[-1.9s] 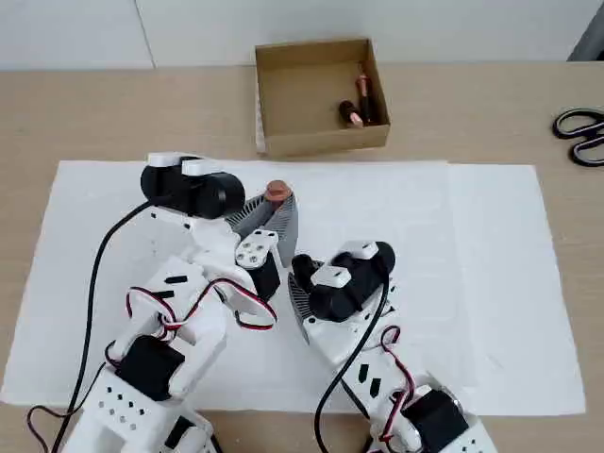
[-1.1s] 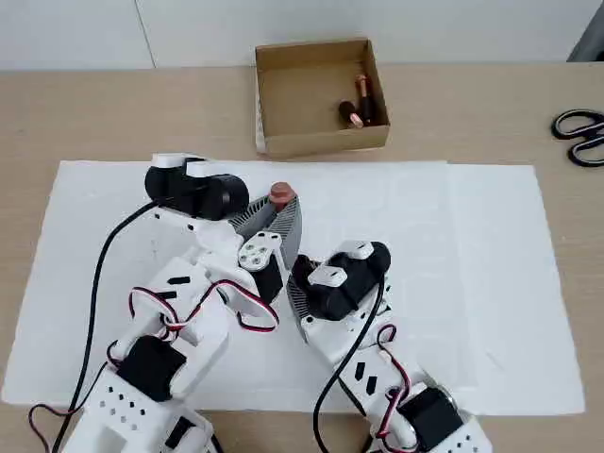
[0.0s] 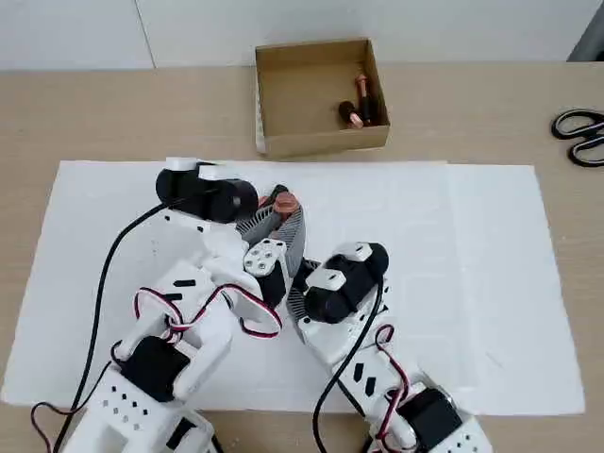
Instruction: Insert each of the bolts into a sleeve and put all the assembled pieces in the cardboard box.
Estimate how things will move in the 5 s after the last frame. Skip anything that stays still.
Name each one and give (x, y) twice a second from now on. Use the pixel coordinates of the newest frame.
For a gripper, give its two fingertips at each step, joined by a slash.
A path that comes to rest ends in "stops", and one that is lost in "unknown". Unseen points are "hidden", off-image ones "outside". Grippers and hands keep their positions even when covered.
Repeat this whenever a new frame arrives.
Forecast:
copper bolt: (285, 223) (286, 233) (287, 242) (287, 247) (290, 256) (294, 261) (301, 271) (301, 271) (377, 240) (455, 168) hidden
black sleeve: (303, 275) (303, 274) (304, 274) (304, 274) (304, 274) (304, 274) (303, 274) (302, 274) (376, 243) hidden hidden
left gripper: (277, 207)/(299, 207) (278, 217)/(300, 217) (278, 227)/(301, 228) (278, 232)/(300, 233) (280, 241)/(302, 242) (279, 245)/(306, 248) (279, 254)/(316, 265) (238, 224)/(282, 226) (110, 215)/(151, 198) (111, 245)/(152, 237) (112, 258)/(153, 254)
right gripper: (291, 280)/(314, 268) (291, 280)/(315, 268) (291, 280)/(315, 267) (292, 279)/(315, 267) (292, 279)/(315, 267) (292, 279)/(315, 267) (290, 276)/(314, 264) (288, 274)/(314, 262) (363, 239)/(389, 234) (436, 178)/(466, 175) (437, 141)/(466, 137)

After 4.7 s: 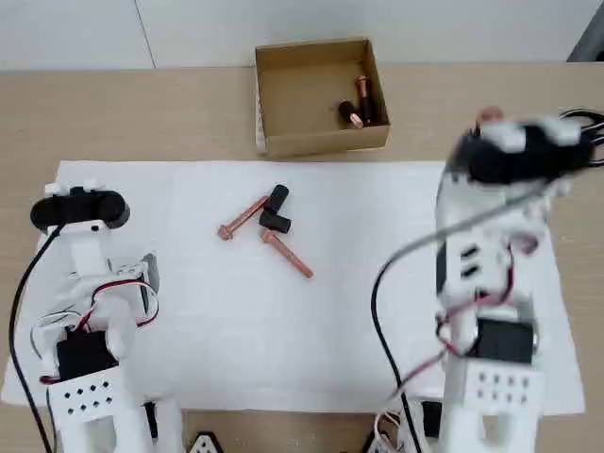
copper bolt: (487, 140) hidden hidden hidden hidden hidden hidden hidden (317, 109) stops
left gripper: (111, 258)/(153, 253) (112, 259)/(153, 254) (113, 260)/(154, 255) (115, 260)/(156, 255) (125, 258)/(166, 253) (131, 257)/(173, 251) stops
right gripper: (465, 154)/(496, 151) (418, 132)/(447, 128) (370, 110)/(397, 105) (330, 91)/(356, 86) (321, 86)/(354, 79) (303, 93)/(341, 83) (281, 120)/(319, 107) (271, 150)/(308, 140) (261, 179)/(298, 173) (262, 182)/(298, 176) (263, 188)/(298, 181)

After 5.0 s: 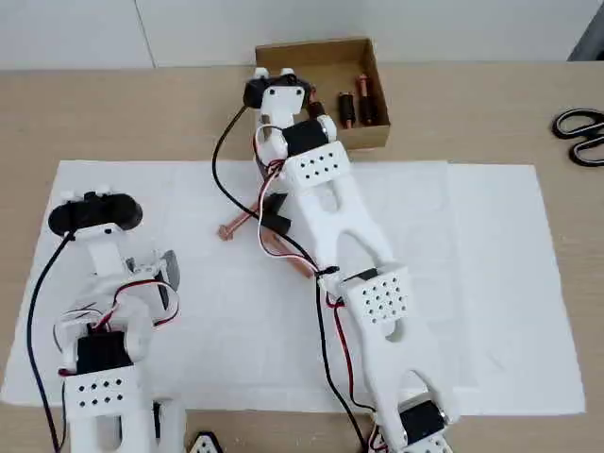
black sleeve: (276, 198) (275, 199) (275, 199) (275, 201) (276, 201) hidden hidden (373, 186) (373, 208) (373, 239) (373, 240)
left gripper: (130, 258)/(173, 250) (130, 258)/(173, 250) (130, 258)/(173, 250) (130, 258)/(173, 250) (130, 258)/(173, 250) (130, 258)/(173, 250) (130, 257)/(172, 250) (124, 251)/(168, 245) stops
right gripper: (263, 188)/(298, 181) (261, 191)/(296, 186) (259, 195)/(294, 191) (260, 198)/(290, 195) (264, 198)/(287, 195) (284, 176)/(305, 173) (329, 149)/(351, 147) (358, 163)/(380, 163) (361, 200)/(384, 200) (361, 230)/(384, 230) (361, 231)/(384, 231)

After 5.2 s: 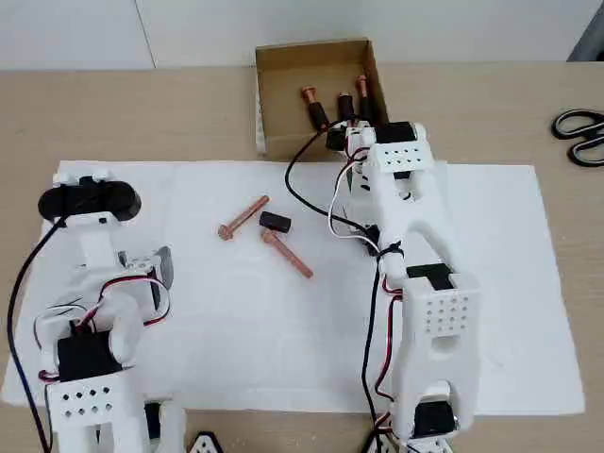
copper bolt: (286, 253) (286, 253) (286, 253) (286, 253) (286, 253) (286, 253) (284, 254) (275, 259) (259, 253) (239, 238) (223, 226)
black sleeve: (373, 240) (372, 240) (373, 237) (391, 212) (408, 206) (408, 206) (408, 206) (408, 206) (406, 202) (403, 195) hidden
left gripper: (123, 251)/(167, 246) (123, 251)/(167, 246) (123, 253)/(168, 248) (128, 229)/(171, 226) (213, 207)/(252, 213) (248, 221)/(285, 231) (252, 238)/(286, 248) (257, 243)/(278, 246) (247, 232)/(264, 232) (228, 210)/(246, 209) (213, 193)/(231, 191)
right gripper: (361, 231)/(384, 231) (361, 233)/(383, 233) (362, 229)/(385, 229) (380, 206)/(402, 204) (395, 201)/(419, 199) (395, 201)/(419, 199) (395, 201)/(419, 199) (395, 201)/(419, 199) (393, 197)/(417, 195) (390, 192)/(415, 189) (392, 186)/(419, 183)

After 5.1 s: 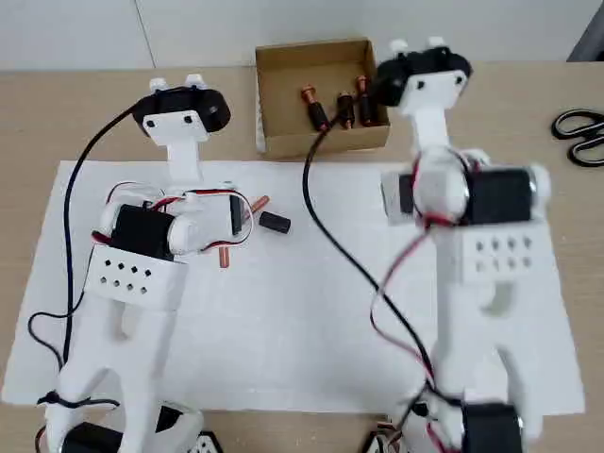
copper bolt: (223, 226) (223, 221) (225, 204) (252, 176) (266, 138) (271, 165) (293, 184) (303, 194) (302, 195) (303, 196) (308, 199)
black sleeve: hidden hidden hidden (348, 221) (334, 233) (312, 242) stops
left gripper: (213, 193)/(231, 191) (213, 187)/(233, 185) (214, 174)/(235, 172) (242, 155)/(265, 154) (257, 117)/(280, 119) (261, 147)/(282, 147) (284, 166)/(305, 167) (294, 176)/(315, 178) (294, 179)/(315, 181) (295, 180)/(316, 182) (302, 183)/(321, 185)
right gripper: (395, 186)/(423, 182) (387, 206)/(414, 200) (365, 211)/(391, 204) (342, 216)/(367, 209) (321, 229)/(346, 222) (299, 240)/(324, 232) stops

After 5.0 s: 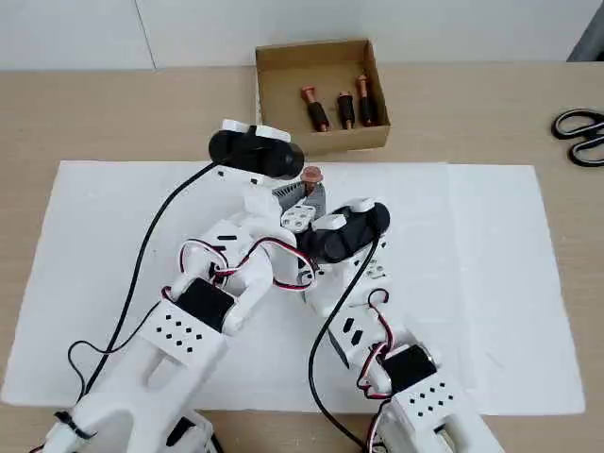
copper bolt: (309, 199) (305, 205) (305, 213) (306, 223) (307, 232) (312, 249) (312, 249) (353, 236) hidden hidden hidden
black sleeve: (309, 243) (313, 243) (313, 244) (312, 245) (312, 246) (313, 247) (312, 247) (353, 235) hidden hidden hidden
left gripper: (303, 183)/(322, 185) (297, 188)/(317, 190) (296, 197)/(316, 200) (295, 208)/(315, 213) (293, 215)/(319, 223) (293, 214)/(329, 229) (259, 197)/(293, 201) (130, 217)/(171, 210) (119, 238)/(160, 232) (107, 258)/(149, 254) (95, 278)/(139, 277)
right gripper: (298, 244)/(323, 234) (300, 244)/(324, 235) (299, 245)/(324, 236) (299, 246)/(323, 236) (298, 246)/(323, 237) (299, 245)/(325, 236) (298, 245)/(325, 236) (338, 231)/(364, 224) (336, 178)/(362, 171) (333, 125)/(359, 119) (331, 72)/(357, 66)

